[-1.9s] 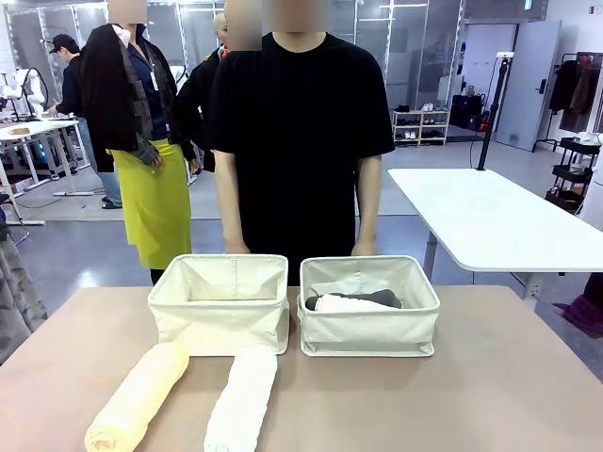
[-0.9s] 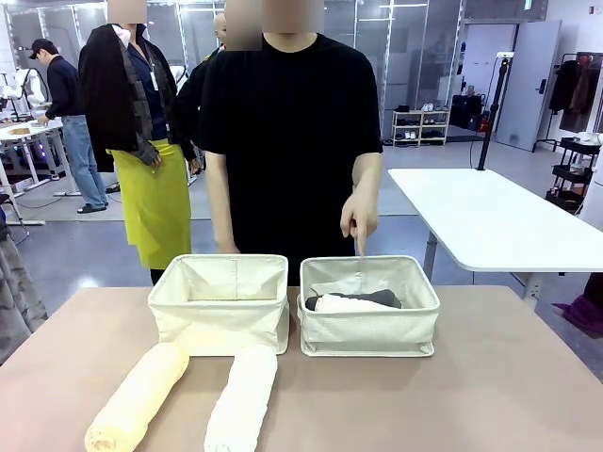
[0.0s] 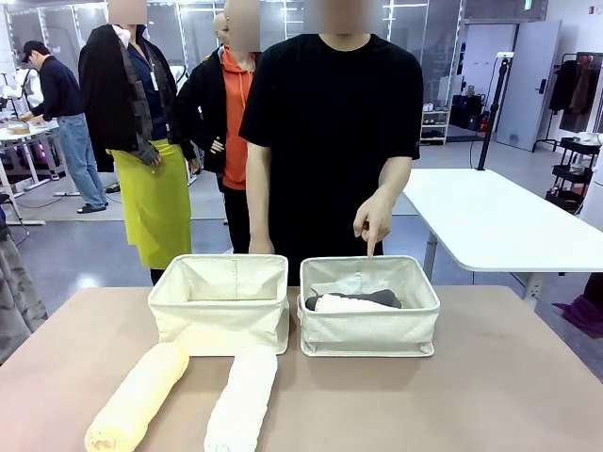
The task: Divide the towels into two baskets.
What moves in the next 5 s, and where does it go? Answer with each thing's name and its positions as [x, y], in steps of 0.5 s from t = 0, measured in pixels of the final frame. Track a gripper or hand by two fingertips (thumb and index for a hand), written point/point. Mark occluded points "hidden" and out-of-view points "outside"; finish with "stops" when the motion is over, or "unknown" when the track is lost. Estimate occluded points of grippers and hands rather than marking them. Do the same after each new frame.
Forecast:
human hand on the left: [272, 263]/[265, 275] [255, 259]/[249, 272] [246, 258]/[240, 270] stops
human hand on the right: [357, 236]/[369, 261] [357, 231]/[371, 257] [353, 230]/[368, 256] [349, 231]/[365, 256] [349, 230]/[365, 256] [350, 228]/[366, 255] [347, 228]/[363, 255] stops
robot's left gripper: outside outside outside [23, 278]/[9, 306] [95, 303]/[65, 317] [131, 333]/[96, 333] [150, 358]/[109, 352] [162, 385]/[119, 378] [156, 413]/[117, 405] [149, 412]/[122, 407] [148, 412]/[122, 407]

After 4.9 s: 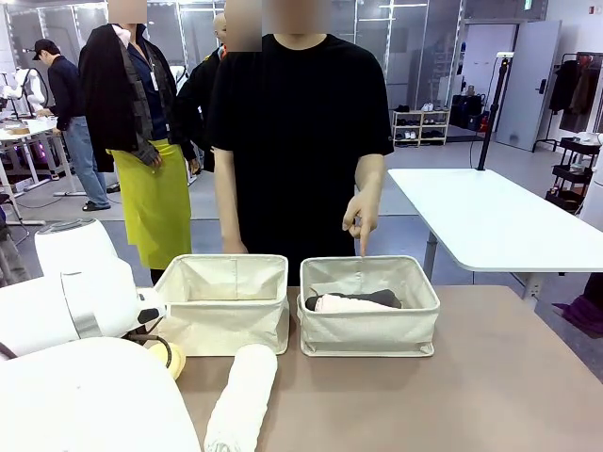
yellow rolled towel: [135, 398] [135, 395] [149, 347] [219, 280] [268, 273] [317, 267] [357, 264] [358, 275] [357, 282] stops
human hand on the right: [345, 230]/[363, 257] [346, 229]/[364, 256] [345, 229]/[363, 256] [347, 229]/[364, 256] [348, 229]/[363, 254] [349, 229]/[363, 252] [352, 236]/[363, 255] [360, 259]/[366, 272] stops
robot's left gripper: [148, 412]/[122, 407] [148, 410]/[122, 403] [131, 356]/[117, 342] [216, 295]/[213, 276] [276, 269]/[277, 251] [329, 266]/[331, 248] [347, 274]/[349, 257] [353, 283]/[354, 265] [352, 283]/[352, 258] stops

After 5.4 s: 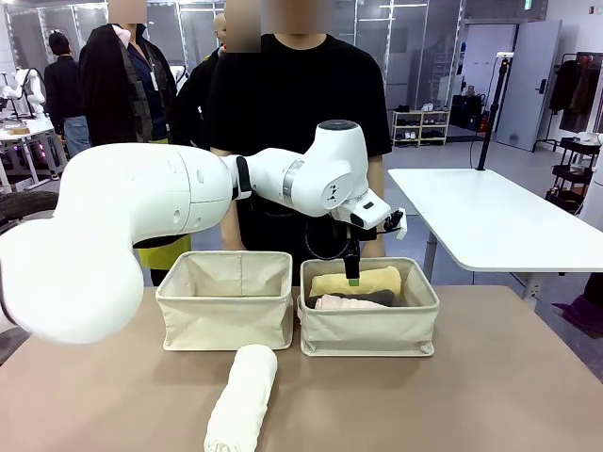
human hand on the left: [246, 260]/[239, 272] [244, 260]/[238, 272] [243, 260]/[237, 272] [242, 260]/[236, 272] [242, 260]/[236, 272] [246, 260]/[240, 272] [249, 254]/[242, 265] [248, 242]/[241, 254] [243, 234]/[236, 253] stops
human hand on the right: [362, 263]/[368, 275] [362, 263]/[368, 275] [360, 263]/[366, 275] [357, 262]/[364, 275] [358, 262]/[364, 275] [362, 263]/[368, 276] [369, 264]/[374, 277] [379, 263]/[385, 276] [388, 261]/[395, 274] stops
robot's left gripper: [354, 281]/[354, 255] [354, 281]/[354, 255] [353, 263]/[345, 238] [300, 257]/[282, 243] [181, 271]/[172, 266] [33, 256]/[31, 272] outside outside outside outside outside

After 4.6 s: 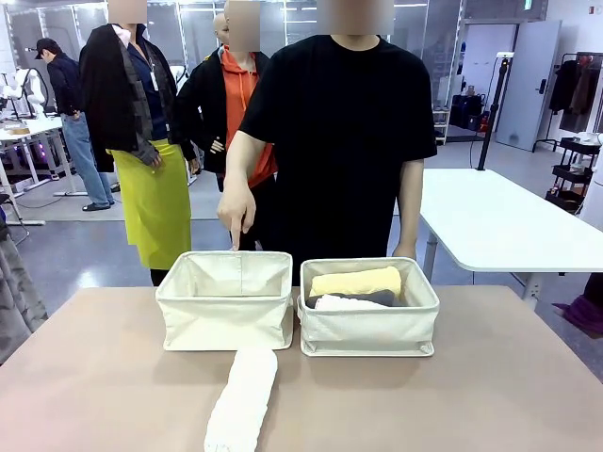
human hand on the left: [244, 232]/[236, 250] [242, 231]/[232, 250] [237, 231]/[230, 251] [236, 232]/[229, 252] [237, 232]/[230, 252] [237, 233]/[230, 253] [236, 234]/[230, 253] [236, 235]/[229, 253] [235, 239]/[228, 256] [233, 243]/[226, 260] [233, 244]/[226, 262]
human hand on the right: [392, 262]/[399, 275] [387, 264]/[393, 277] [371, 265]/[376, 278] [364, 265]/[369, 277] stops
robot's left gripper: outside outside outside [59, 223]/[64, 265] [157, 245]/[132, 280] [208, 317]/[165, 330] [208, 314]/[166, 328] [237, 341]/[188, 350] [253, 382]/[202, 381] [265, 390]/[215, 388] [265, 395]/[216, 392]

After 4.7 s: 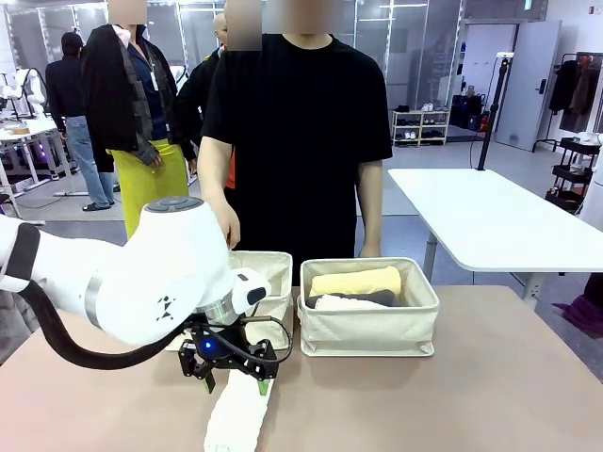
white rolled towel: [242, 402] [243, 402] [243, 403] [243, 384] [242, 337] [231, 325] [221, 298] [221, 276] [232, 267] [232, 276] [230, 290]
human hand on the left: [233, 245]/[225, 262] [234, 244]/[226, 261] [235, 243]/[227, 261] [235, 242]/[227, 260] [234, 240]/[226, 258] [234, 237]/[227, 255] [234, 234]/[228, 253] [235, 236]/[228, 255] [232, 250]/[225, 265] [225, 262]/[219, 273] [224, 261]/[218, 272]
human hand on the right: [359, 264]/[365, 276] [359, 264]/[365, 276] [360, 264]/[365, 276] [359, 264]/[365, 276] [358, 264]/[365, 276] [357, 264]/[364, 276] [356, 264]/[363, 276] [356, 264]/[363, 276] [354, 263]/[361, 276] [350, 262]/[357, 275] [346, 261]/[353, 274]
robot's left gripper: [266, 391]/[216, 389] [266, 398]/[218, 395] [261, 405]/[232, 402] [259, 402]/[238, 399] [262, 342]/[244, 336] [246, 325]/[231, 316] [237, 321]/[228, 309] [225, 275]/[224, 263] [232, 271]/[232, 261] [233, 282]/[234, 264] [230, 283]/[231, 259]

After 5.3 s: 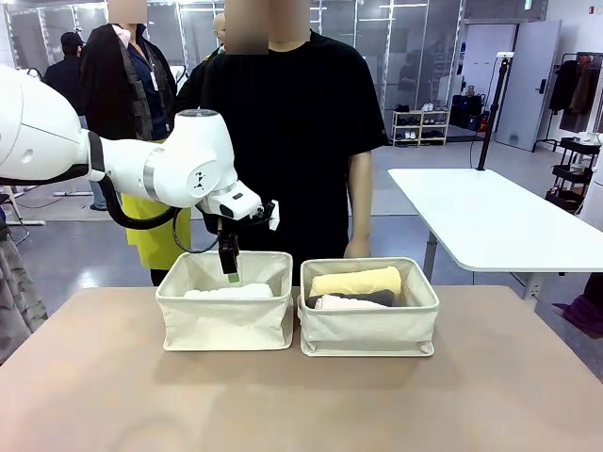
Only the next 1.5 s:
human hand on the right: [344, 260]/[351, 273] [336, 258]/[344, 272] [334, 258]/[341, 272] [326, 259]/[334, 272]

